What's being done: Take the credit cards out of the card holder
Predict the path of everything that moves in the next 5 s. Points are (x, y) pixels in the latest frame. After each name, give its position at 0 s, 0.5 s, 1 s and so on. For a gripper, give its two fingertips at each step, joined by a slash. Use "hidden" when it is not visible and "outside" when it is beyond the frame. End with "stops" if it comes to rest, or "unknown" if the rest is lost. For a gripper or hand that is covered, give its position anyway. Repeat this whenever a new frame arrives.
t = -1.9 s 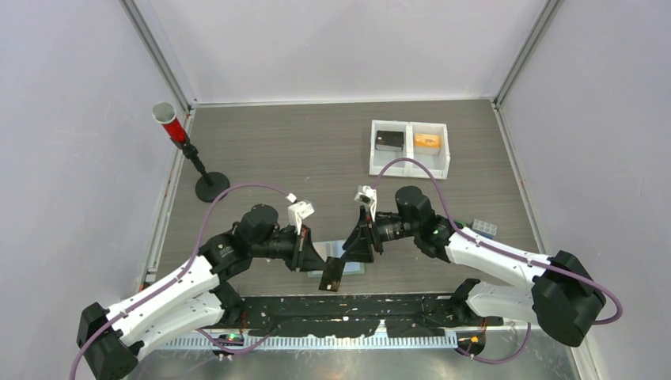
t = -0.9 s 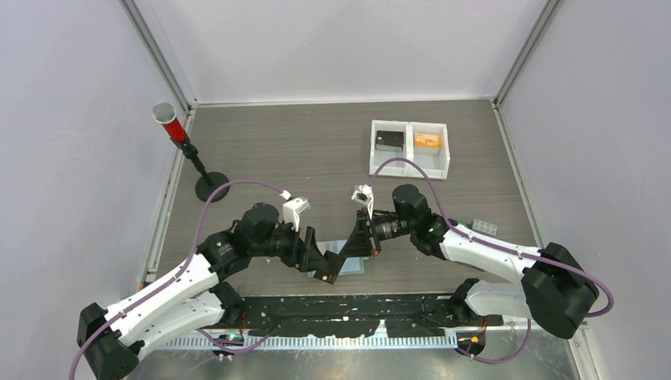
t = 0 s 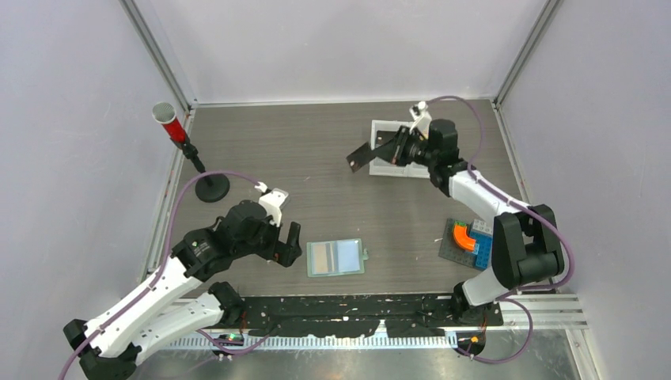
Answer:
black credit card: (360, 157) (390, 126) (389, 130) (386, 134) stops
robot's left gripper: (273, 237)/(301, 251) (268, 237)/(295, 252) (266, 236)/(294, 251) (266, 236)/(294, 251) (265, 235)/(293, 250) (261, 234)/(291, 247) (248, 231)/(280, 241) (238, 230)/(270, 239) (238, 230)/(270, 239) (240, 231)/(272, 239) (271, 248)/(295, 252)
robot's right gripper: (374, 153)/(374, 153) (403, 120)/(403, 121) (399, 127)/(400, 127) (397, 129)/(399, 130) (401, 126)/(405, 129) (385, 145)/(393, 148) (330, 232)/(349, 230) (315, 248)/(336, 244) (313, 255)/(334, 250) (316, 255)/(331, 251) (321, 255)/(334, 252)

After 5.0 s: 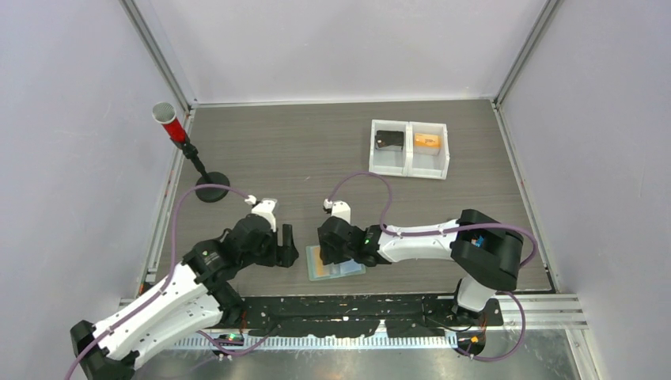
robot's left gripper: (274, 250)/(297, 253) (300, 258)/(309, 258) (306, 261)/(313, 261) (300, 254)/(311, 255) (280, 238)/(297, 241) (272, 242)/(290, 244) (272, 245)/(290, 247) (276, 249)/(293, 250) (283, 255)/(300, 255) stops
robot's right gripper: (322, 255)/(334, 252) (328, 254)/(335, 252) (332, 250)/(342, 249) (348, 242)/(363, 241) (323, 247)/(341, 242) (315, 256)/(334, 250) (315, 258)/(334, 251) (316, 256)/(331, 251) (320, 255)/(333, 251) (319, 256)/(339, 250) (317, 258)/(338, 252)

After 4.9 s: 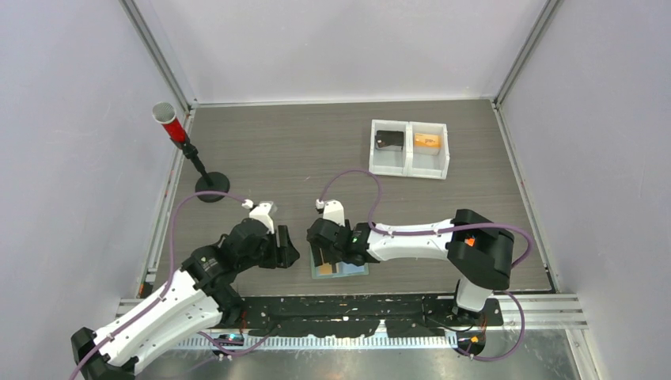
robot's left gripper: (281, 252)/(298, 253) (280, 252)/(297, 253) (282, 256)/(298, 256) (282, 253)/(299, 252) (281, 254)/(297, 254) (286, 258)/(300, 257) (305, 258)/(312, 257) (312, 260)/(315, 260) stops
robot's right gripper: (317, 256)/(338, 250) (316, 257)/(335, 252) (318, 256)/(335, 252) (316, 256)/(336, 251) (317, 257)/(335, 253) (319, 257)/(335, 252) (342, 248)/(347, 246) (335, 255)/(340, 254) (333, 257)/(340, 255) (337, 250)/(337, 249) (339, 249)/(339, 249)

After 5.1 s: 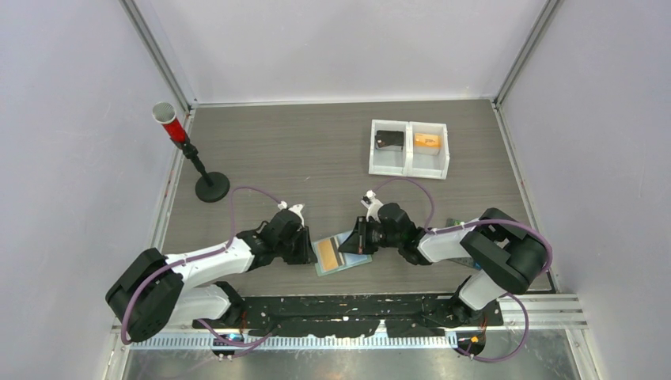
orange credit card: (330, 253) (332, 253) (333, 252) (333, 252) (334, 252) (338, 250) (345, 247) (354, 236) (352, 234) (345, 242) hidden
robot's left gripper: (313, 259)/(316, 259) (311, 259)/(314, 258) (309, 260)/(312, 260) (317, 252)/(320, 252) (322, 255)/(325, 254) (323, 254)/(326, 254) (323, 254)/(326, 254) (315, 252)/(325, 252) (316, 228)/(333, 224) (321, 233)/(334, 225) (331, 234)/(338, 228)
robot's right gripper: (339, 249)/(340, 249) (344, 245)/(344, 246) (344, 247)/(344, 247) (342, 246)/(342, 246) (344, 247)/(344, 247) (347, 246)/(348, 246) (353, 243)/(354, 243) (363, 231)/(363, 231) (353, 236)/(353, 236) (348, 242)/(349, 242) (343, 250)/(344, 250)

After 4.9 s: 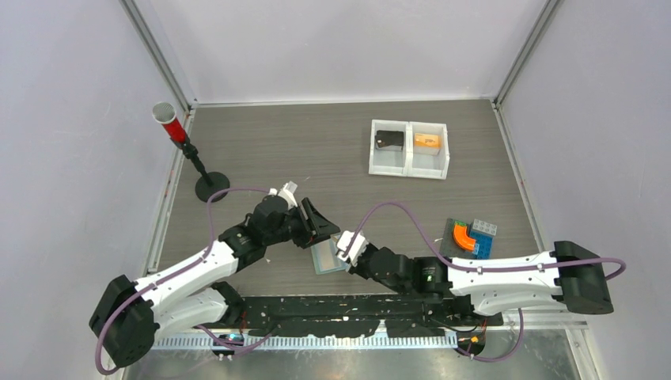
orange credit card: hidden (339, 238) (337, 243) (335, 244) (340, 264) (340, 270) (340, 261) (356, 208) (402, 154) (428, 137) (427, 136)
robot's left gripper: (329, 235)/(338, 228) (335, 232)/(335, 232) (327, 233)/(328, 233) (326, 233)/(326, 233) (333, 250)/(333, 250) (334, 255)/(334, 255) (329, 251)/(335, 255) (305, 234)/(326, 245) (271, 228)/(299, 240) (261, 232)/(290, 244) (258, 231)/(287, 243)
robot's right gripper: (345, 250)/(345, 249) (342, 252)/(345, 248) (351, 232)/(360, 224) (351, 239)/(357, 231) (338, 247)/(341, 236) (338, 251)/(338, 249) (338, 250)/(338, 250) (363, 193)/(363, 193) (423, 142)/(424, 142) (443, 129)/(443, 129) (439, 127)/(439, 128)

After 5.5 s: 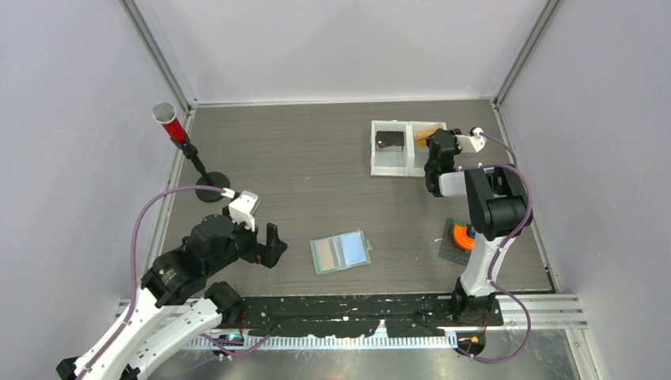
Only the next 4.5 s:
robot's left gripper: (258, 231)/(287, 244) (257, 231)/(286, 243) (256, 231)/(286, 242) (252, 231)/(283, 240) (246, 230)/(278, 238) (246, 230)/(277, 238) (246, 230)/(277, 238) (247, 230)/(278, 238) (263, 241)/(287, 245) (282, 251)/(299, 252)
robot's right gripper: (440, 129)/(441, 131) (437, 124)/(441, 129) (422, 109)/(428, 114) (356, 179)/(370, 179) (322, 242)/(343, 234) (319, 254)/(342, 244) (319, 254)/(342, 245) (322, 252)/(336, 246) (326, 251)/(336, 248) (342, 243)/(350, 242)

